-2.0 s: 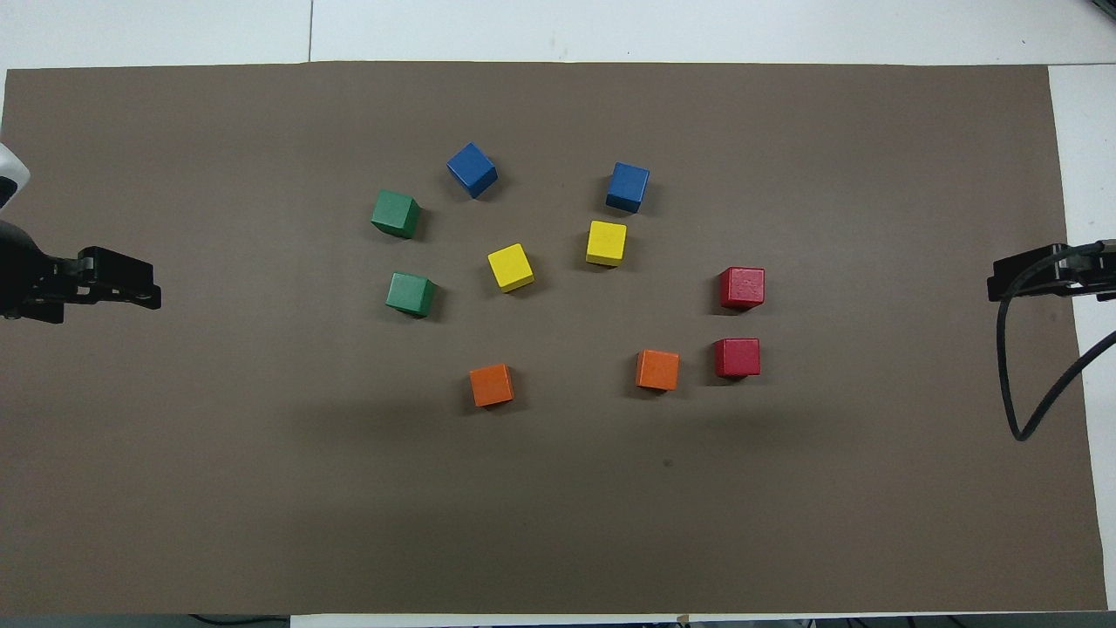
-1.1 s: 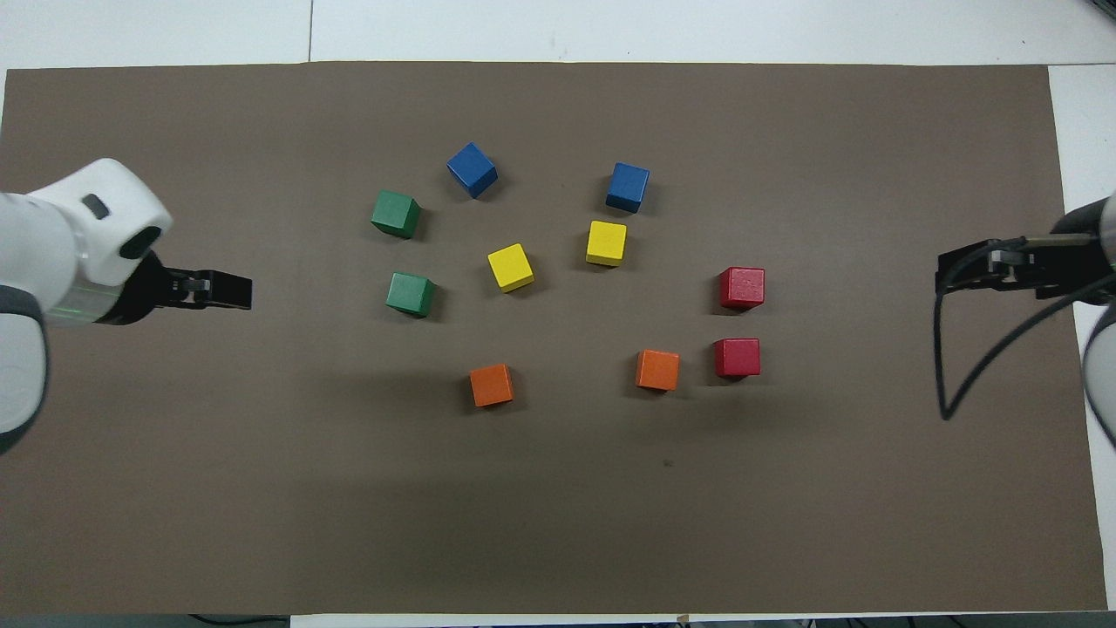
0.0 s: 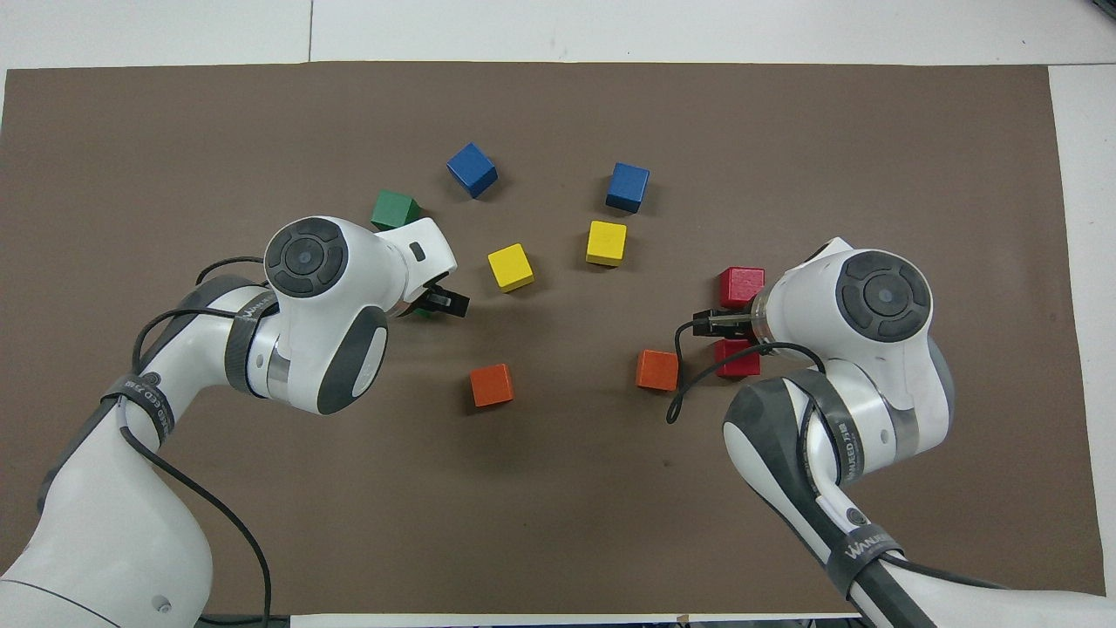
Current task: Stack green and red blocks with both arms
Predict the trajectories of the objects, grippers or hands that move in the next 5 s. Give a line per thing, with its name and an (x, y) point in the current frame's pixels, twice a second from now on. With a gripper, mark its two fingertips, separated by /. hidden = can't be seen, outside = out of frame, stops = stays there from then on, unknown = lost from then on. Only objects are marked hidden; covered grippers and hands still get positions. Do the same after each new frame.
green block: (410, 295) (410, 295) (410, 295) (385, 291) (212, 266) (147, 295) (165, 296) stops
red block: (738, 358) (738, 358) (738, 358) (763, 348) (910, 297) (933, 292) (915, 300) (903, 306) (902, 307) hidden hidden
robot's left gripper: (450, 300)/(393, 284) (450, 301)/(393, 285) (449, 306)/(398, 292) (430, 298)/(397, 289) (221, 270)/(182, 271) (175, 301)/(139, 306) (194, 299)/(159, 301) (187, 288)/(126, 285) (241, 223)/(172, 207) (409, 230)/(349, 217) (426, 226)/(368, 212)
robot's right gripper: (776, 329)/(711, 327) (768, 353)/(706, 352) (765, 356)/(708, 355) (762, 356)/(726, 355) (952, 301)/(912, 304) (951, 294)/(915, 298) (929, 300)/(894, 305) (923, 306)/(888, 311) (939, 305)/(879, 314) (891, 286)/(819, 282) (804, 260)/(735, 261)

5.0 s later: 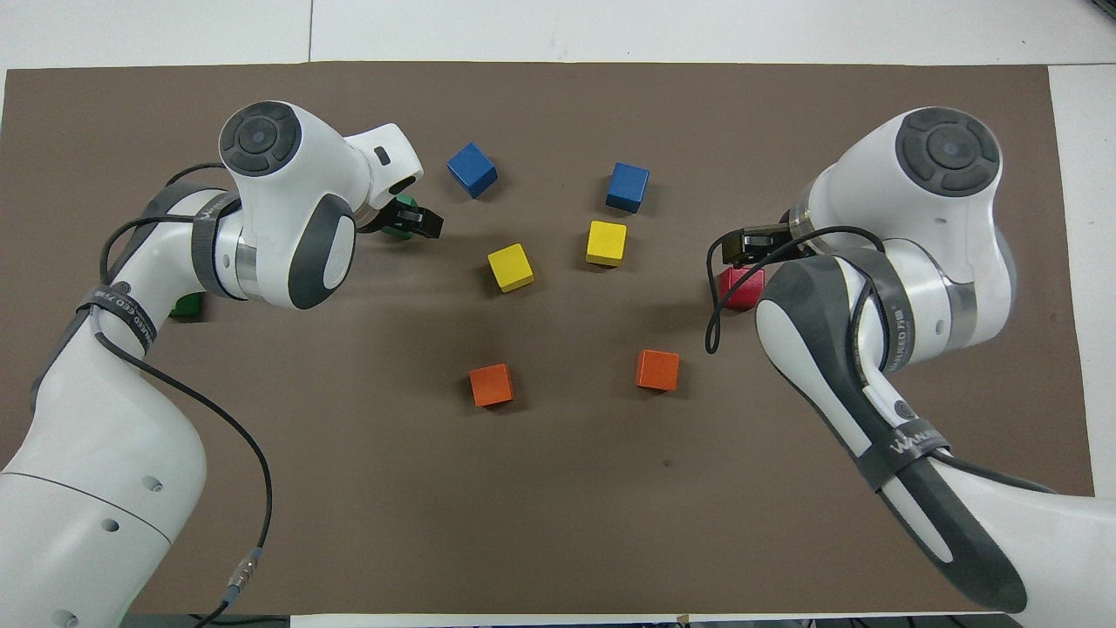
green block: (396, 215) (398, 216) (401, 218) (339, 206) (140, 252) (126, 277) (142, 286) stops
red block: (741, 288) (741, 288) (741, 288) (741, 288) (762, 296) (915, 283) (943, 284) (944, 292) (939, 298) (934, 301) (929, 302)
robot's left gripper: (426, 227)/(368, 213) (425, 215)/(368, 201) (419, 217)/(381, 207) (359, 205)/(325, 199) (171, 248)/(131, 247) (153, 272)/(115, 274) (174, 286)/(138, 283) (178, 290)/(128, 282) (166, 287)/(102, 276) (72, 259)/outside (57, 295)/outside
robot's right gripper: (809, 260)/(740, 260) (795, 270)/(730, 271) (788, 286)/(726, 286) (781, 289)/(721, 288) (777, 299)/(740, 299) (936, 291)/(892, 295) (978, 289)/(939, 300) (964, 300)/(927, 310) (959, 305)/(923, 314) (950, 309)/(914, 317) (946, 311)/(909, 317)

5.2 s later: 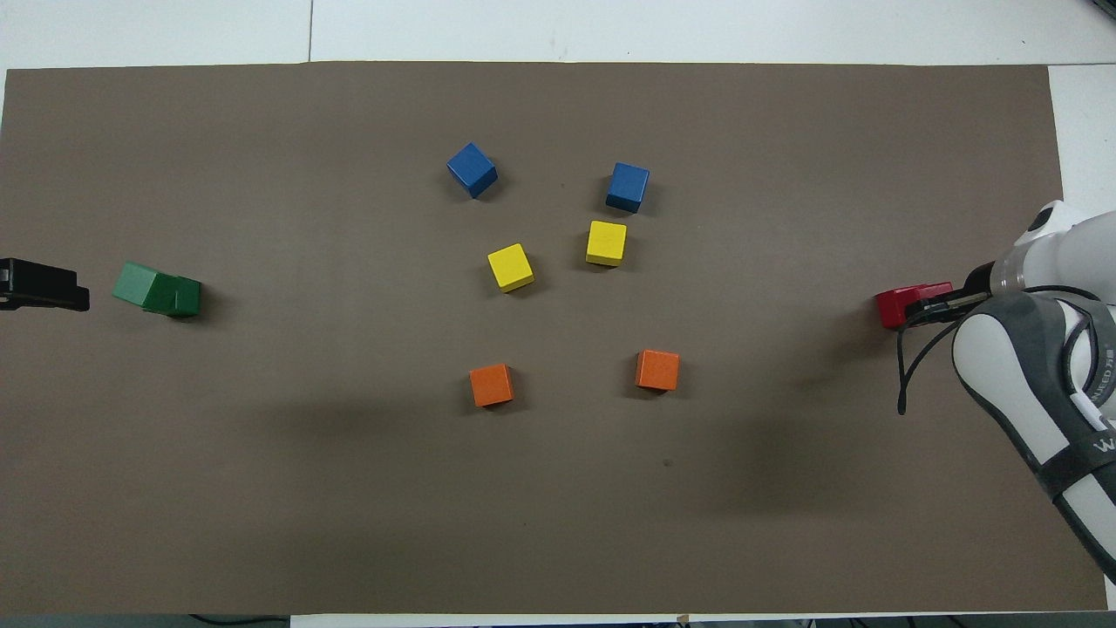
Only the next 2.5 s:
robot's left gripper: (75, 299)/outside (116, 310)/(22, 320) (117, 315)/(23, 325) (120, 313)/(28, 324) (130, 312)/(40, 323) (133, 311)/(42, 322)
robot's right gripper: (948, 311)/(911, 317) (951, 308)/(914, 314) (948, 309)/(912, 315) (947, 309)/(911, 315) (965, 306)/(901, 315) (976, 307)/(906, 313)

